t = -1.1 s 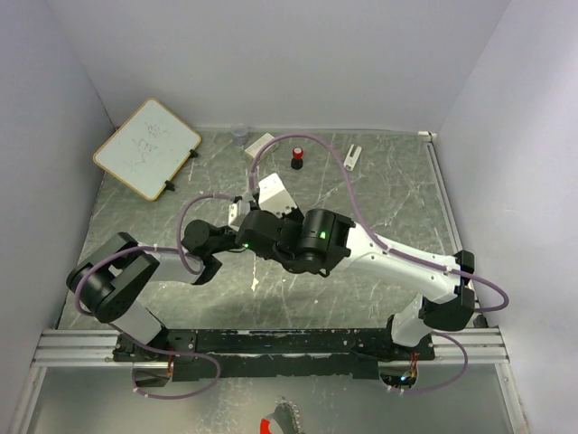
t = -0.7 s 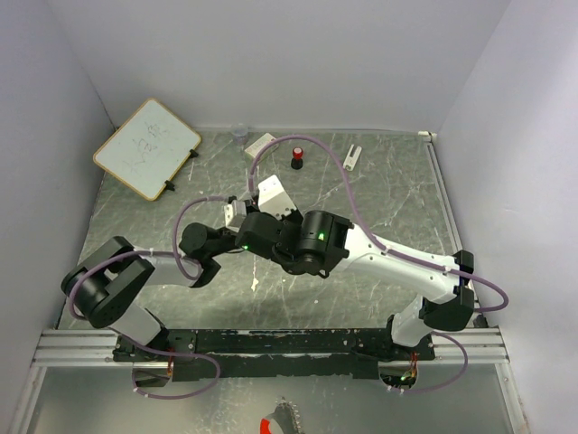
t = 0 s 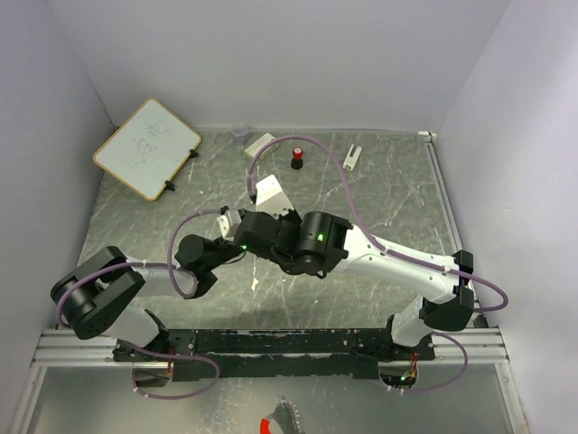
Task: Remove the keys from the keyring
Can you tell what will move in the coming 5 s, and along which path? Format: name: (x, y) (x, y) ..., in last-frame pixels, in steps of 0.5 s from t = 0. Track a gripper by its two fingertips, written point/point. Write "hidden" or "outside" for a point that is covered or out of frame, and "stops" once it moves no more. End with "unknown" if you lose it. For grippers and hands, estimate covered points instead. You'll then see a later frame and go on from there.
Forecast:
metal keyring with clips: hidden hidden hidden hidden hidden (259, 254) (263, 262) (268, 272) (272, 269) (273, 272) (271, 279)
robot's left gripper: (290, 218)/(294, 227) (291, 220)/(294, 227) (283, 222)/(284, 223) (281, 220)/(281, 222) (282, 227)/(282, 228) (280, 241)/(280, 242) (280, 254)/(280, 256) (281, 264)/(281, 266) (284, 263)/(284, 264) (283, 269)/(282, 270) (284, 269)/(283, 270)
robot's right gripper: (291, 232)/(292, 231) (290, 233)/(291, 232) (288, 231)/(290, 230) (288, 228)/(290, 227) (289, 226)/(291, 225) (290, 235)/(291, 234) (286, 247)/(288, 246) (283, 261)/(284, 259) (285, 257)/(286, 256) (281, 268)/(282, 267) (281, 267)/(282, 266)

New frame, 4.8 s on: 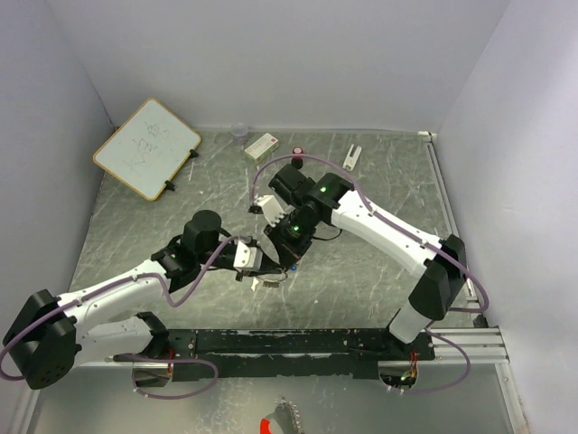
metal keyring with clips: (272, 278) (270, 279) (277, 267) (283, 269) (282, 251) (281, 249) (273, 232) (261, 228) (256, 227) stops
blue key tag: (293, 266) (291, 266) (296, 255) (292, 246) (289, 223) hidden hidden hidden hidden hidden (348, 212)
robot's left gripper: (283, 270)/(283, 272) (282, 272)/(281, 273) (287, 259)/(286, 260) (291, 258)/(291, 260) (286, 247)/(286, 249) (285, 237)/(285, 239) (271, 202)/(271, 203) (257, 203)/(258, 204) (254, 203)/(257, 205) (243, 193)/(263, 204) (217, 181)/(242, 190)
robot's right gripper: (281, 269)/(282, 268) (278, 271)/(279, 270) (284, 256)/(286, 253) (289, 251)/(290, 250) (289, 226)/(290, 224) (300, 182)/(302, 181) (316, 187)/(317, 186) (329, 192)/(331, 192) (349, 202)/(350, 202) (345, 210)/(359, 211) (362, 191)/(381, 195)

